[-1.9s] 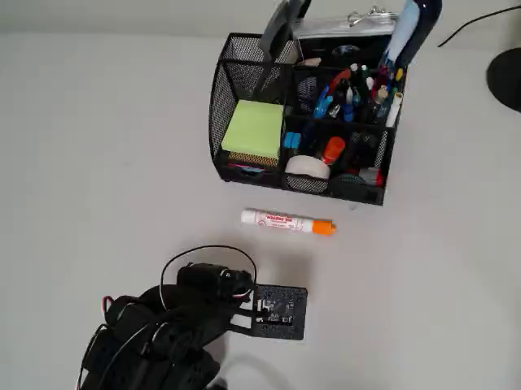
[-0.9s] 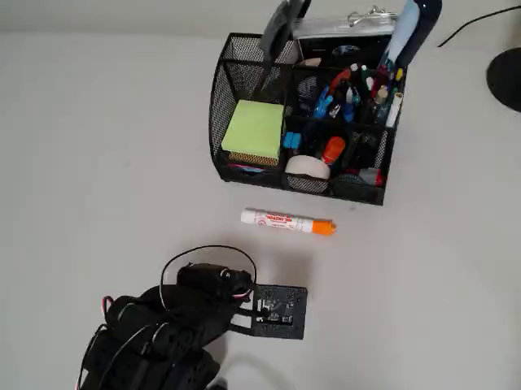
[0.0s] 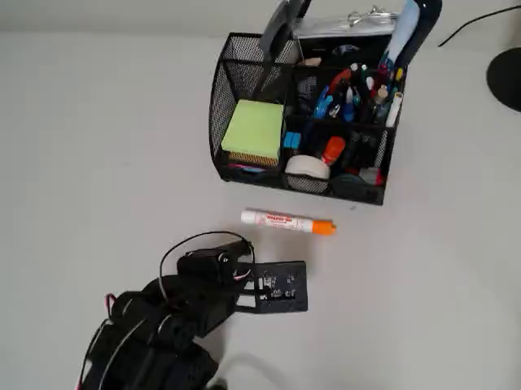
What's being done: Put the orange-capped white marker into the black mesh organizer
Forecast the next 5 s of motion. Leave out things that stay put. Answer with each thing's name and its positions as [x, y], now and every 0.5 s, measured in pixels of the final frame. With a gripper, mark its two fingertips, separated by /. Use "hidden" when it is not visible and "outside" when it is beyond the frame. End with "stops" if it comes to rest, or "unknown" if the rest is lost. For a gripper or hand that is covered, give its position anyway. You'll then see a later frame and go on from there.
orange-capped white marker: [288, 222] [288, 222] [288, 223] [281, 168] [285, 111] [311, 69] [308, 64] hidden [298, 114] stops
gripper: [251, 271]/[251, 258] [259, 247]/[265, 209] [287, 245]/[295, 218] [280, 229]/[280, 219] [283, 118]/[275, 108] [331, 51]/[319, 45] [322, 72]/[308, 66] [331, 108]/[281, 86] [315, 113]/[302, 85] [248, 255]/[248, 255] [249, 289]/[249, 289]

